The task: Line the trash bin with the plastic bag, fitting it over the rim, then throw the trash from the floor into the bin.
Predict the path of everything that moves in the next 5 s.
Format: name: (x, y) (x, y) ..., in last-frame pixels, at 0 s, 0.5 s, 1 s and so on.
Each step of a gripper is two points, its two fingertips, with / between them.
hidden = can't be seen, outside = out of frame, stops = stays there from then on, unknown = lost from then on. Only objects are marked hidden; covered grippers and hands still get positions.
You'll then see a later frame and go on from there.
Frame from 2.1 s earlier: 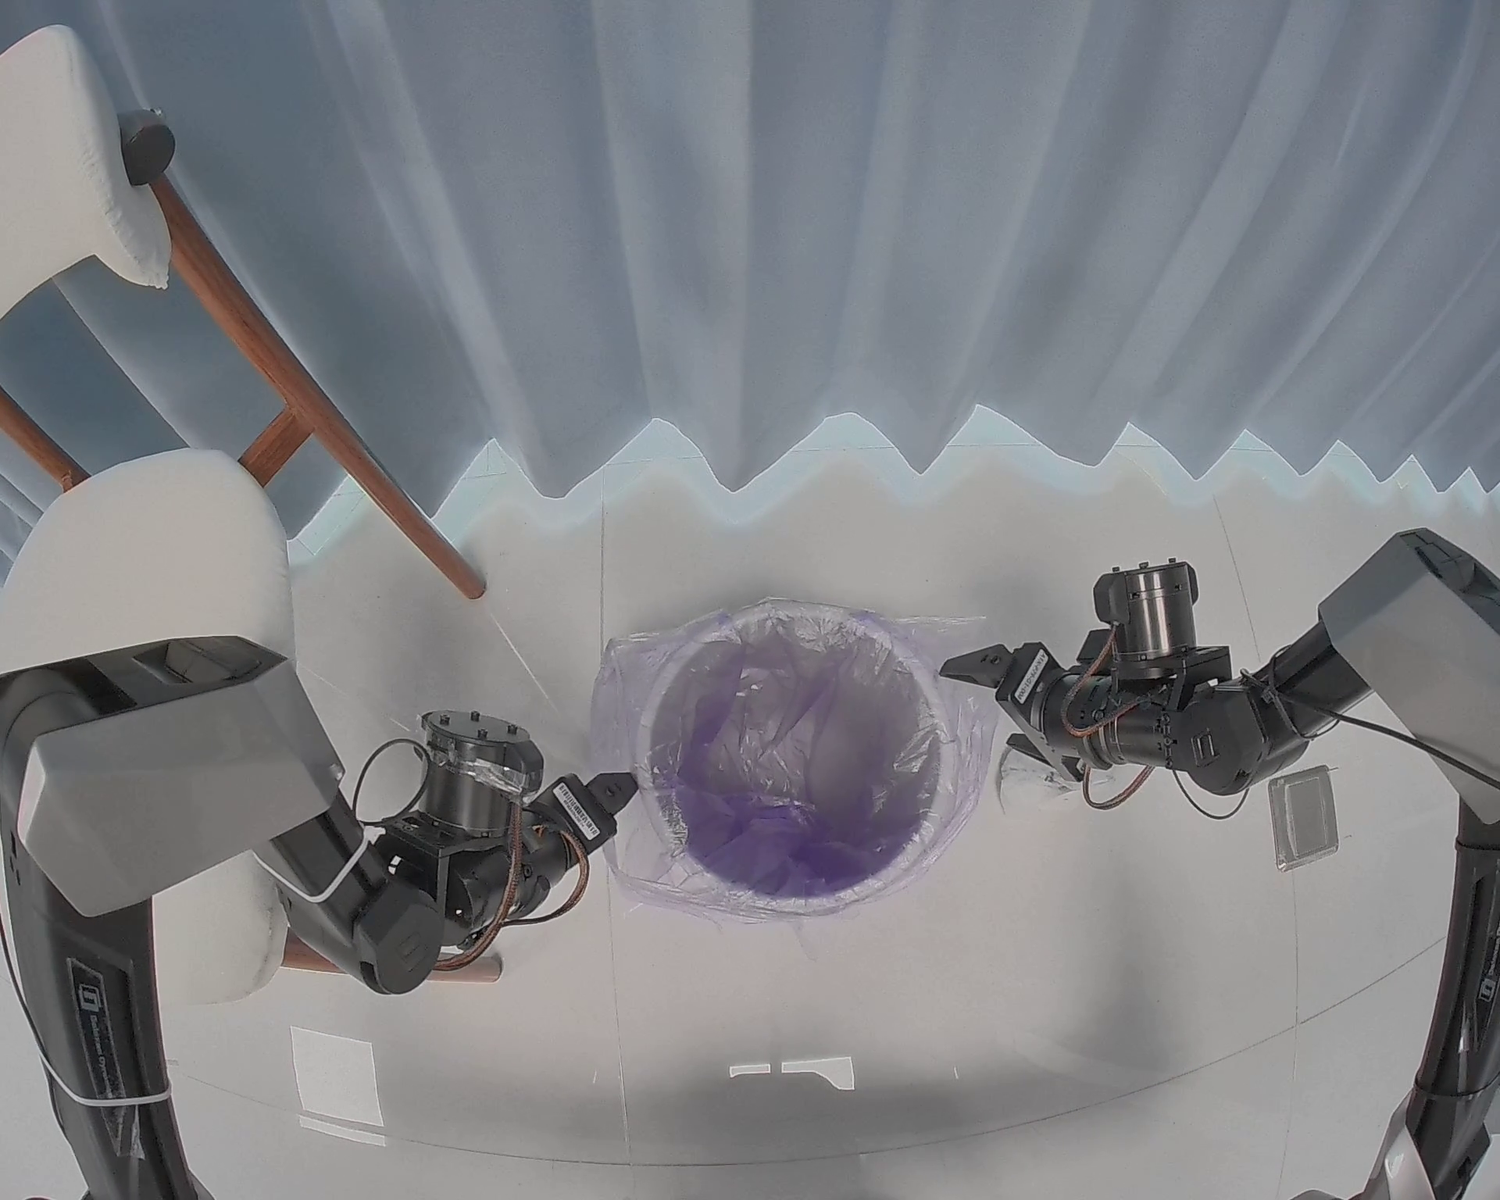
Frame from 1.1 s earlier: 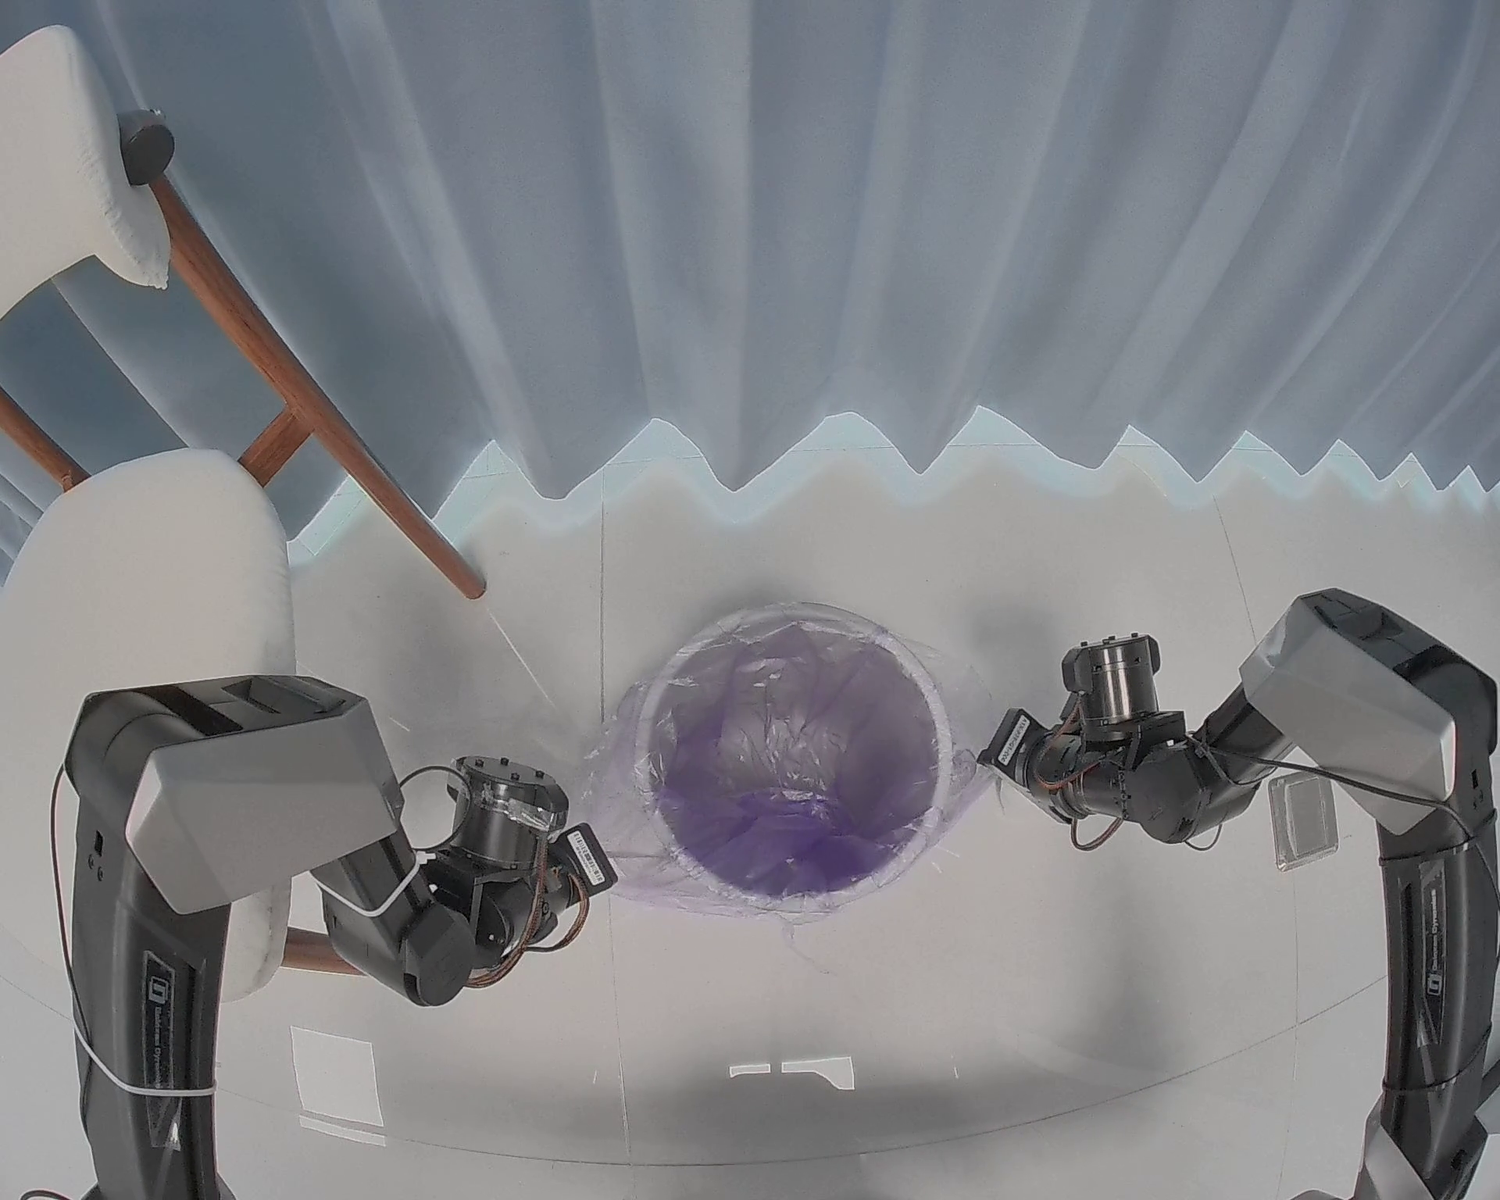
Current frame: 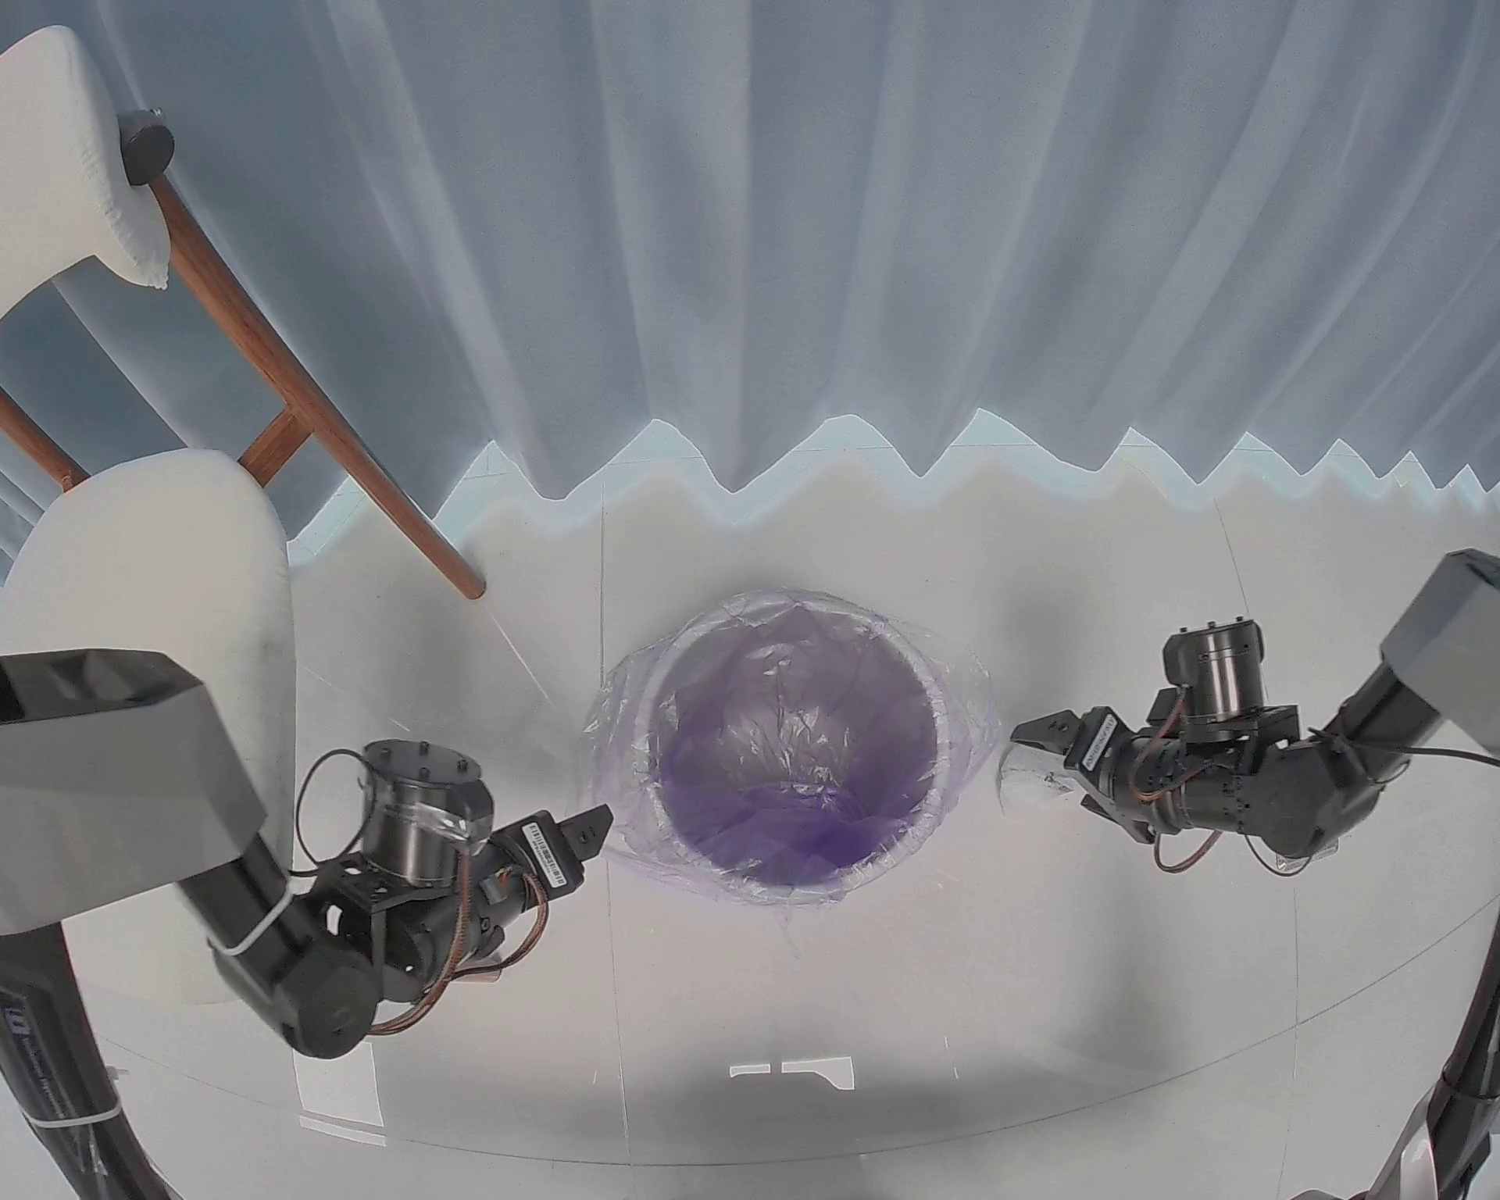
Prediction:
robot's left gripper: (504, 856)/(605, 814) (414, 806)/(513, 761) (288, 778)/(351, 732) (230, 782)/(293, 747) (198, 767)/(268, 735) (183, 755)/(261, 734) (173, 752)/(253, 731) (172, 751)/(251, 730) (165, 751)/(244, 728) (152, 745)/(228, 721) (141, 743)/(215, 715)
robot's right gripper: (1020, 742)/(1087, 806) (1121, 811)/(1188, 868) (1151, 900)/(1226, 918) (1073, 910)/(1155, 910) (911, 967)/(998, 947) (856, 926)/(943, 924) (839, 869)/(925, 876) (847, 886)/(937, 903) (862, 871)/(955, 897) (957, 722)/(1048, 743) (929, 666)/(1022, 662)

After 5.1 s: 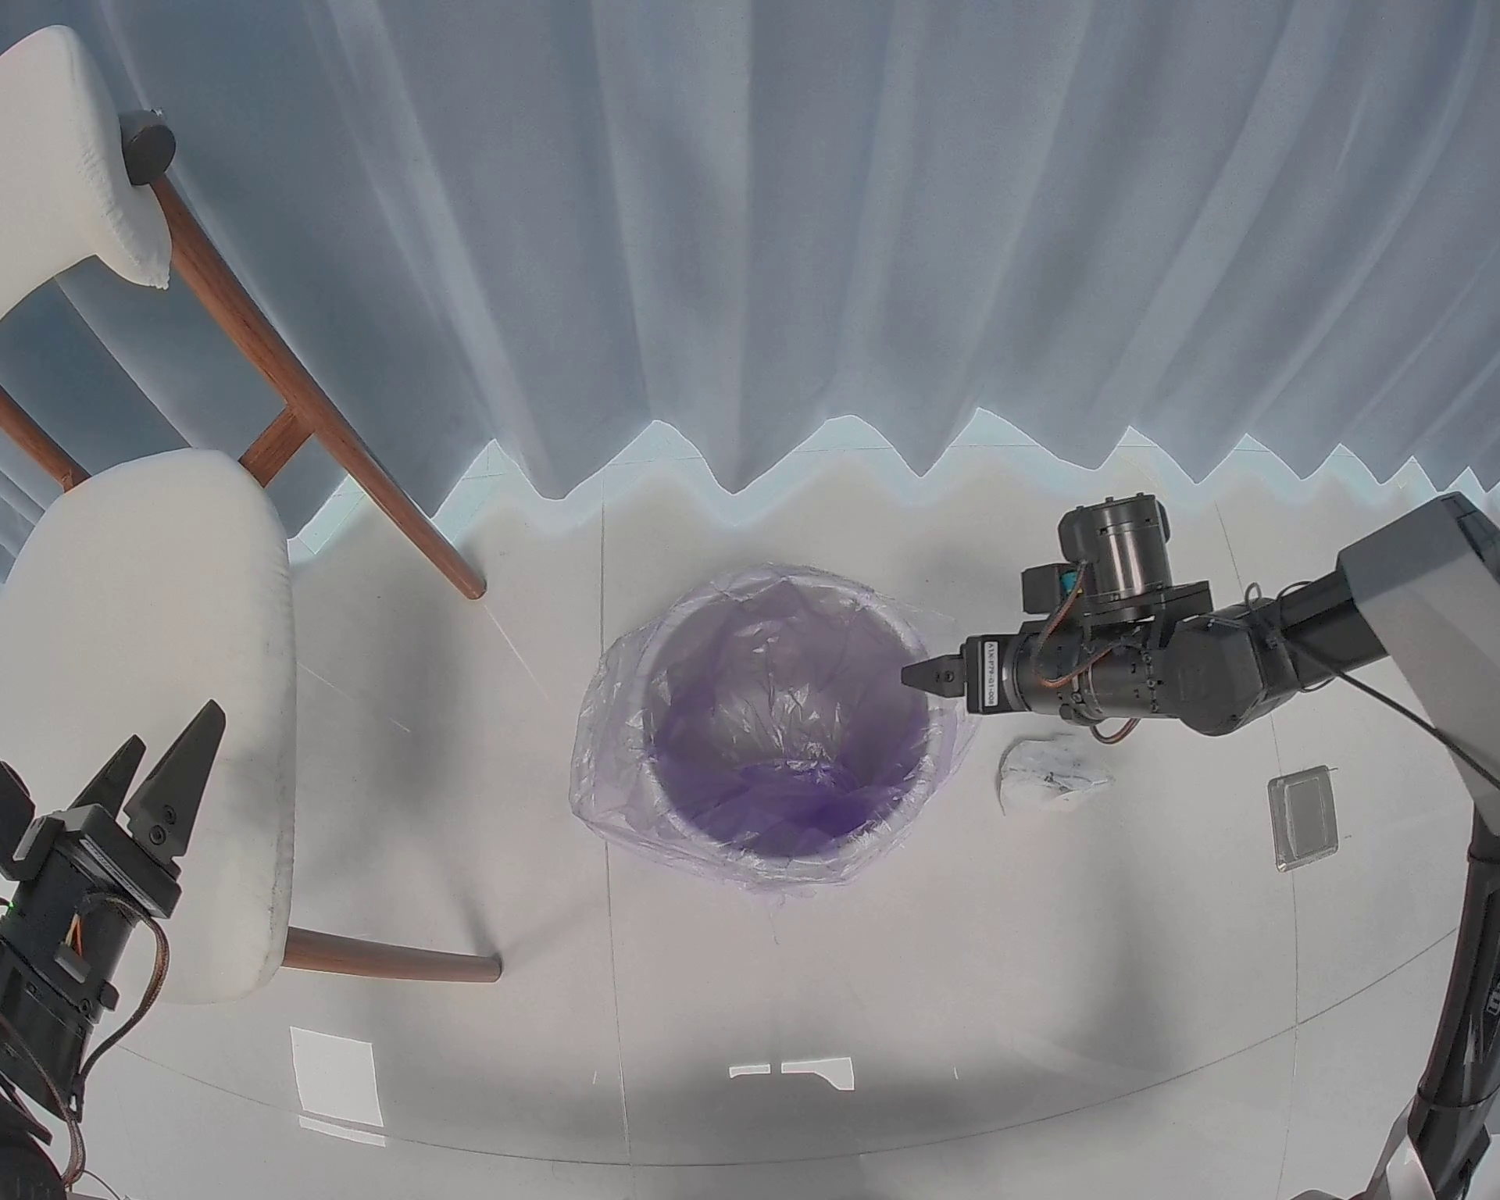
white trash bin: (785, 722) (791, 720) (817, 677) (884, 628) (949, 646) (985, 660) (995, 672) (988, 604) (985, 562) (995, 570) (987, 618)
purple plastic bag: (773, 727) (778, 726) (797, 683) (855, 633) (920, 651) (957, 665) (972, 676) (976, 604) (974, 565) (977, 574) (975, 622)
robot's left gripper: (138, 742)/(213, 714) (132, 742)/(206, 711) (153, 734)/(238, 732) (212, 694)/(305, 707) (493, 792)/(584, 758) (631, 775)/(742, 720) (679, 771)/(791, 715) (632, 794)/(738, 740) (569, 772)/(661, 712) (543, 769)/(634, 707) (578, 781)/(677, 725)
robot's right gripper: (911, 679)/(1005, 673) (869, 697)/(961, 688) (929, 687)/(942, 691) (1039, 682)/(1052, 692) (1133, 734)/(1145, 746) (1163, 759)/(1174, 771) (1166, 770)/(1176, 782) (1162, 717)/(1171, 732) (1171, 696)/(1178, 715) (1159, 668)/(1165, 689) (1138, 648)/(1144, 668)

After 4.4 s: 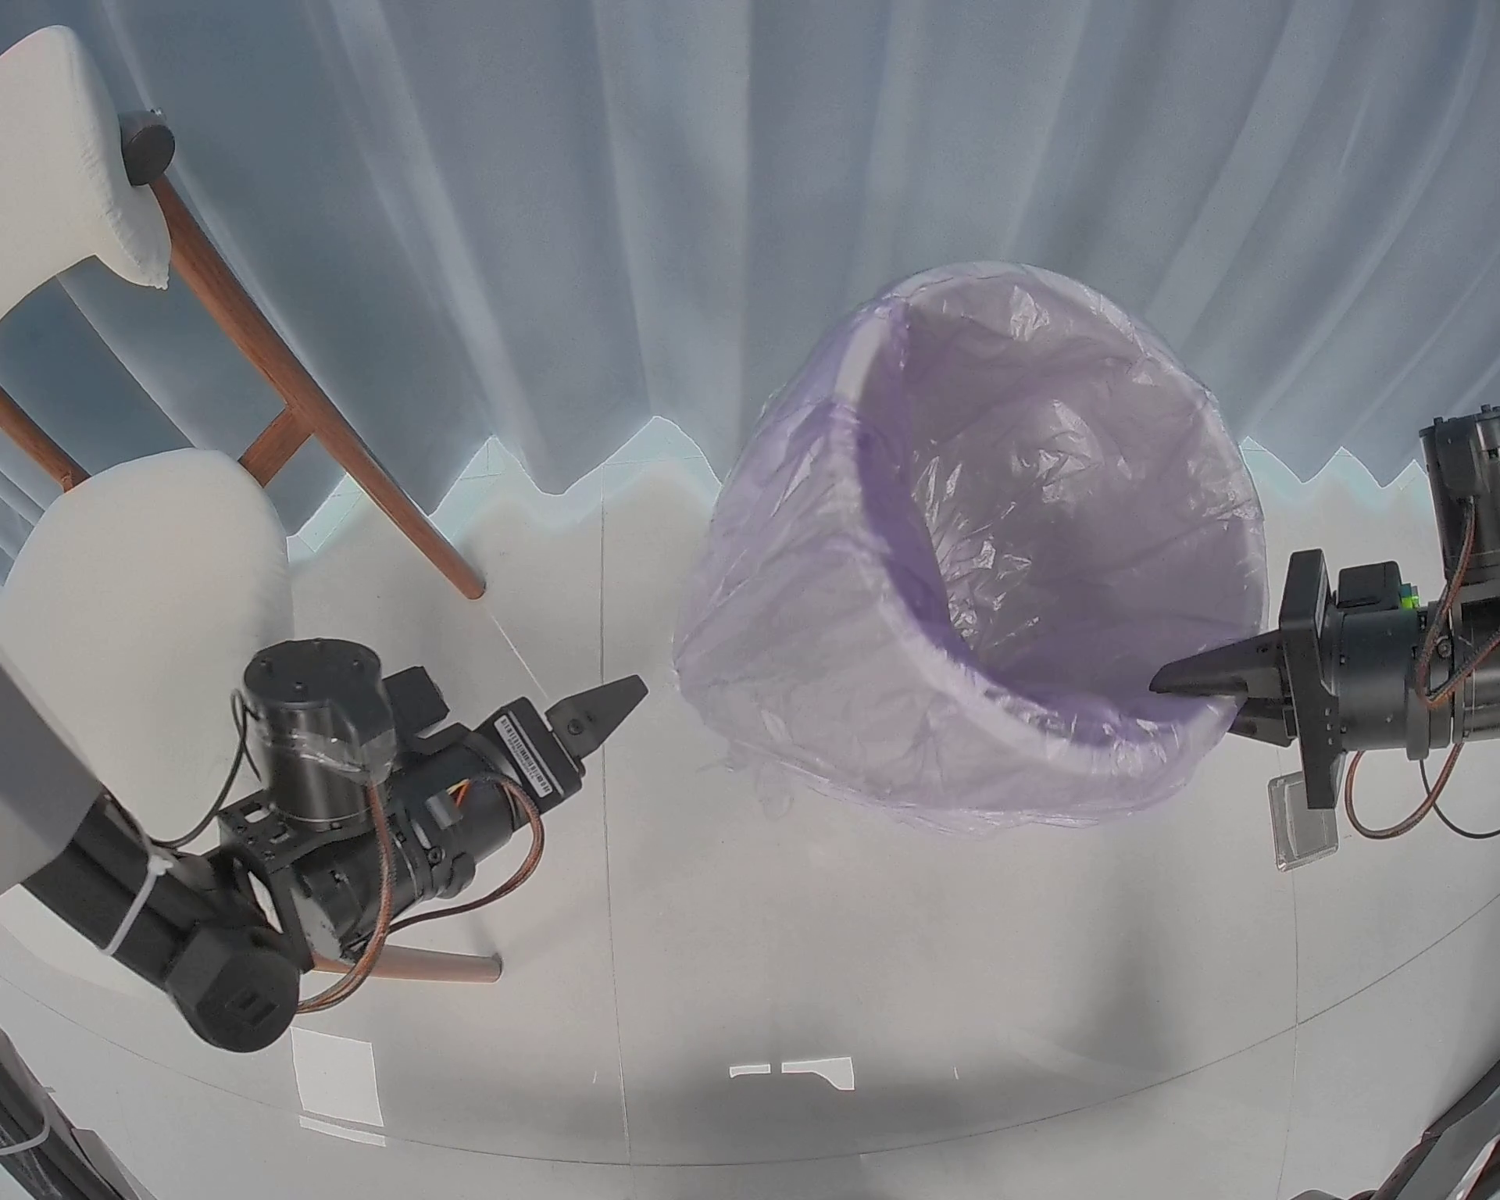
white trash bin: (996, 560) (988, 609) (980, 657) (973, 705) (956, 725) (940, 745) (901, 767) (862, 788) (887, 753) (859, 847) (848, 867)
purple plastic bag: (977, 565) (976, 612) (974, 660) (973, 708) (954, 729) (935, 750) (898, 770) (861, 791) (892, 759) (860, 843) (848, 860)
robot's left gripper: (549, 753)/(639, 689) (575, 811)/(674, 760) (587, 726)/(702, 667) (723, 781)/(879, 766) (746, 818)/(902, 814) (791, 813)/(816, 812) (792, 819)/(810, 818) (679, 824)/(697, 822) (699, 729)/(716, 728) (696, 744)/(711, 753) (697, 739)/(712, 747)
robot's right gripper: (1162, 689)/(1169, 709) (1138, 643)/(1143, 665) (1143, 717)/(1154, 729) (1133, 771)/(1146, 776) (1115, 785)/(1129, 789) (1100, 804)/(1115, 806) (1063, 786)/(1167, 804) (1160, 794)/(1243, 823) (1216, 742)/(1274, 783) (1233, 753)/(1280, 758) (1164, 838)/(1214, 825)

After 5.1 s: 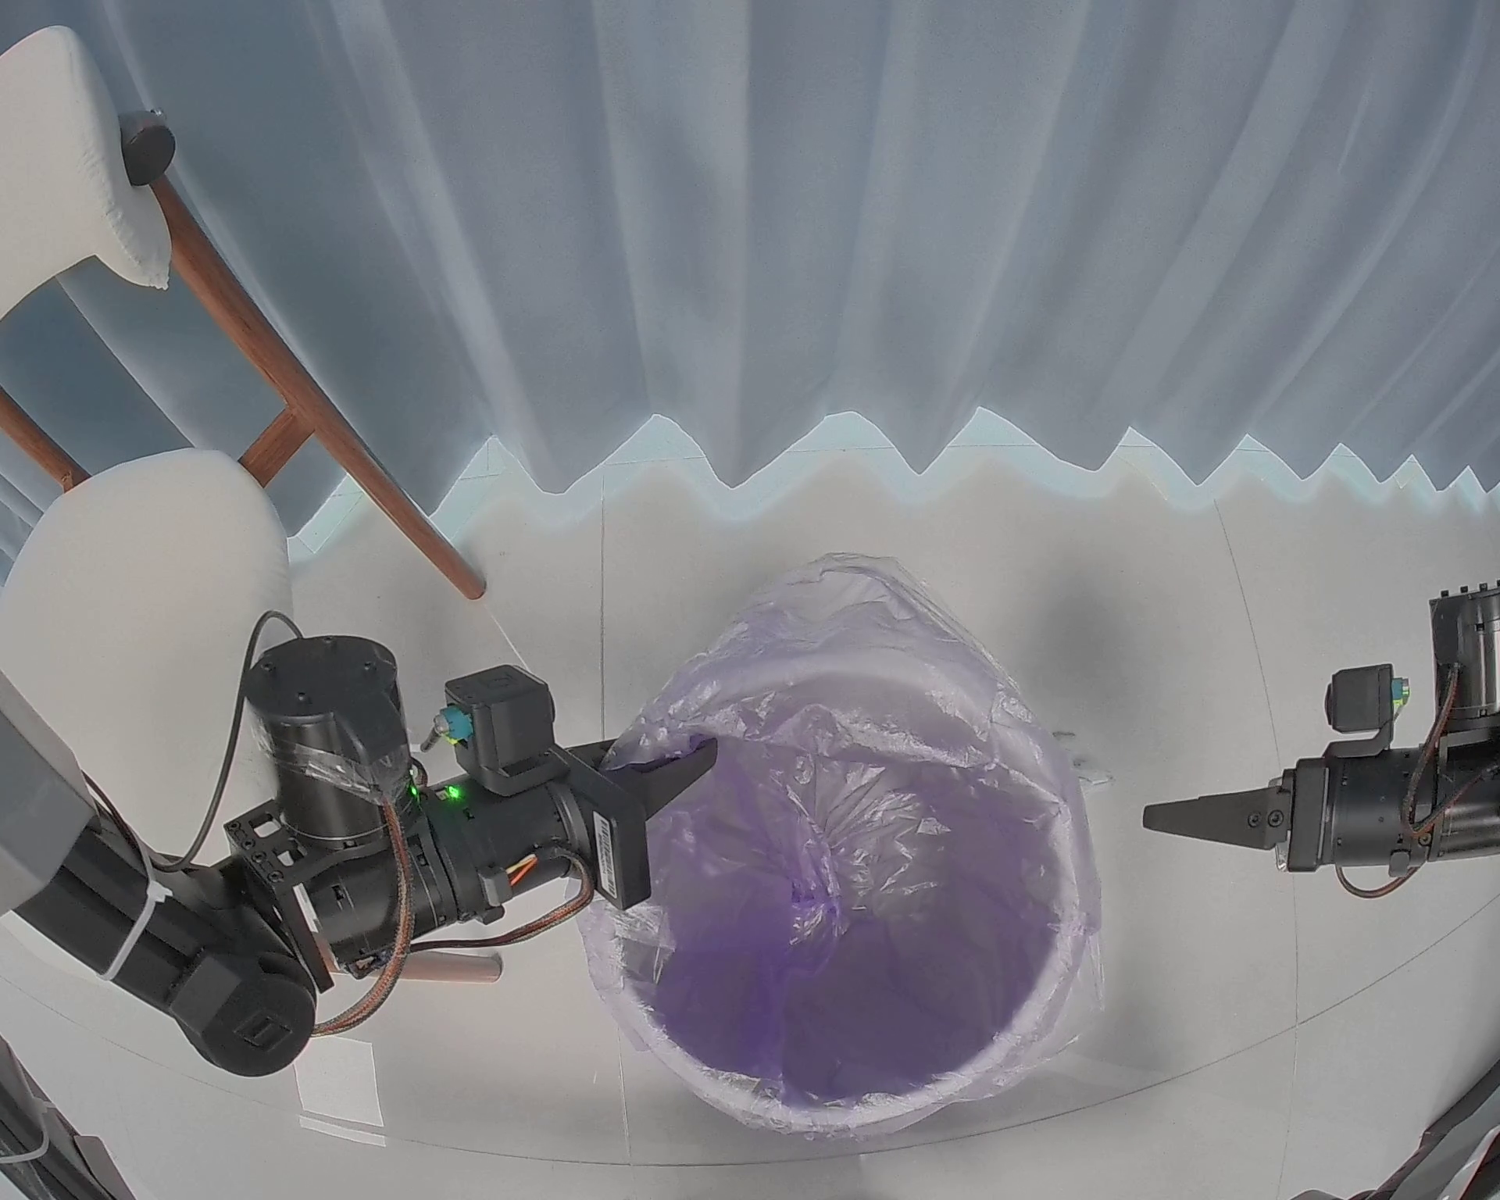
white trash bin: (848, 865) (862, 866) (873, 853) (876, 817) (873, 790) (876, 778) (889, 784) (900, 789) (897, 749) (888, 695) (879, 642)
purple plastic bag: (848, 858) (860, 859) (871, 845) (874, 808) (871, 781) (873, 771) (887, 777) (894, 783) (890, 747) (882, 698) (874, 649)
robot's left gripper: (696, 738)/(711, 747) (697, 724)/(712, 733) (722, 720)/(738, 729) (709, 664)/(726, 672) (702, 649)/(718, 656) (704, 647)/(721, 654) (730, 646)/(747, 653) (741, 663)/(758, 671) (722, 613)/(739, 621) (650, 532)/(668, 530) (680, 537)/(697, 535)
robot's right gripper: (1154, 822)/(1205, 813) (1119, 825)/(1176, 824) (1076, 823)/(1138, 820) (1089, 838)/(1156, 846) (1122, 854)/(1183, 855) (1127, 839)/(1181, 827) (1108, 850)/(1162, 836) (1101, 749)/(1159, 756) (1104, 779)/(1160, 804) (1118, 863)/(1170, 883) (1072, 768)/(1125, 792)

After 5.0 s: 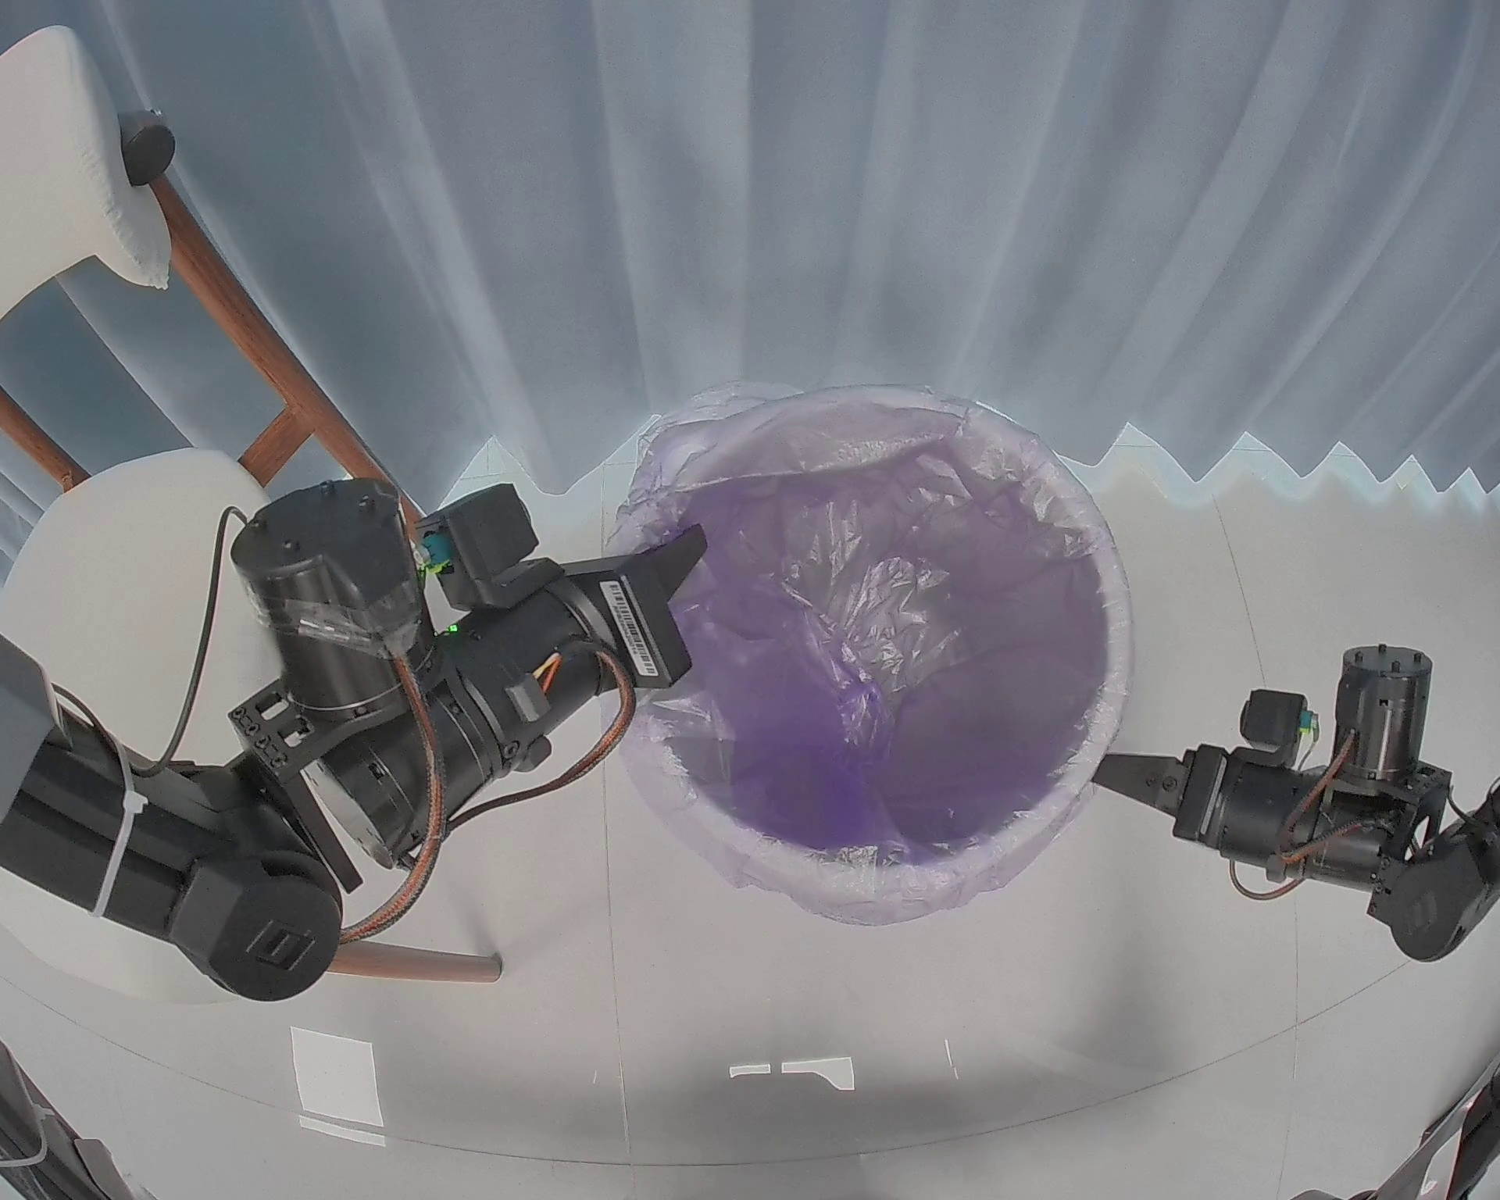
white trash bin: (879, 642) (872, 618) (841, 607) (820, 613) (853, 663) (848, 681) (843, 698) (841, 705) (841, 705) (844, 705) (787, 707)
purple plastic bag: (874, 649) (869, 625) (839, 612) (815, 619) (844, 668) (841, 687) (838, 705) (837, 713) (837, 713) (839, 713) (782, 714)
robot's left gripper: (680, 537)/(697, 535) (669, 511)/(687, 507) (644, 521)/(661, 516) (660, 550)/(675, 544) (717, 623)/(730, 619) (685, 656)/(781, 627) (676, 649)/(791, 615) (537, 564)/(666, 504) (338, 493)/(421, 381) (252, 550)/(285, 427) (227, 642)/(250, 541)
robot's right gripper: (1072, 768)/(1125, 792) (1054, 813)/(1117, 837) (1112, 885)/(1167, 914) (1183, 795)/(1221, 853) (1210, 765)/(1243, 832) (1211, 765)/(1245, 834) (1211, 773)/(1246, 843) (1210, 797)/(1246, 868) (1210, 764)/(1254, 841) (1207, 792)/(1282, 844) (1132, 767)/(1218, 798)

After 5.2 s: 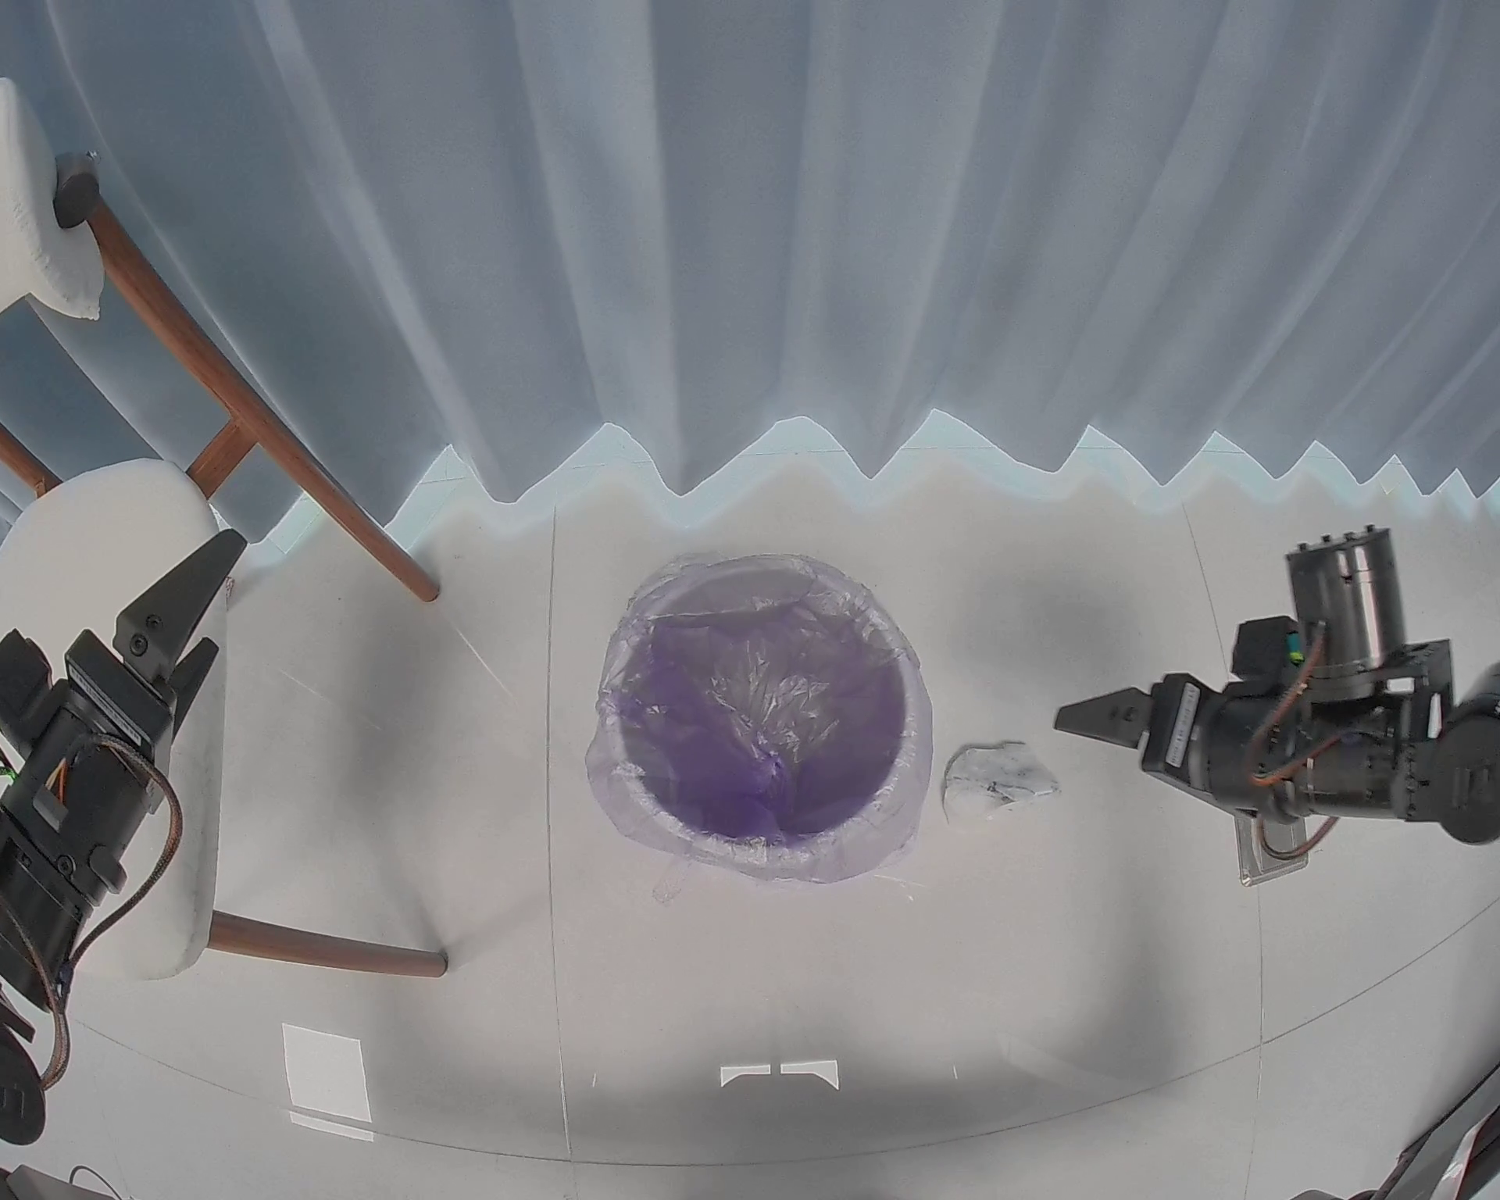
white trash bin: (764, 710) (785, 717) (862, 727) (862, 732) (836, 751) (857, 753) (868, 774) (872, 802) (879, 813) (877, 829) (878, 830)
purple plastic bag: (759, 717) (780, 724) (855, 734) (855, 739) (829, 758) (852, 760) (858, 782) (855, 811) (862, 825) (859, 841) (862, 842)
robot's left gripper: (207, 642)/(232, 543) (180, 636)/(214, 543) (201, 632)/(233, 546) (196, 641)/(235, 562) (161, 632)/(190, 558) (147, 686)/(178, 632) (247, 698)/(286, 665) (379, 779)/(379, 715) (387, 781)/(380, 712) (484, 776)/(505, 705) (554, 759)/(558, 750)
robot's right gripper: (1063, 726)/(1158, 770) (892, 758)/(1004, 804) (893, 785)/(1001, 828) (909, 789)/(1009, 840) (949, 845)/(962, 851) (1005, 791)/(1019, 794) (1055, 775)/(1067, 771) (1072, 776)/(1081, 770) (1080, 777)/(1089, 771) stops

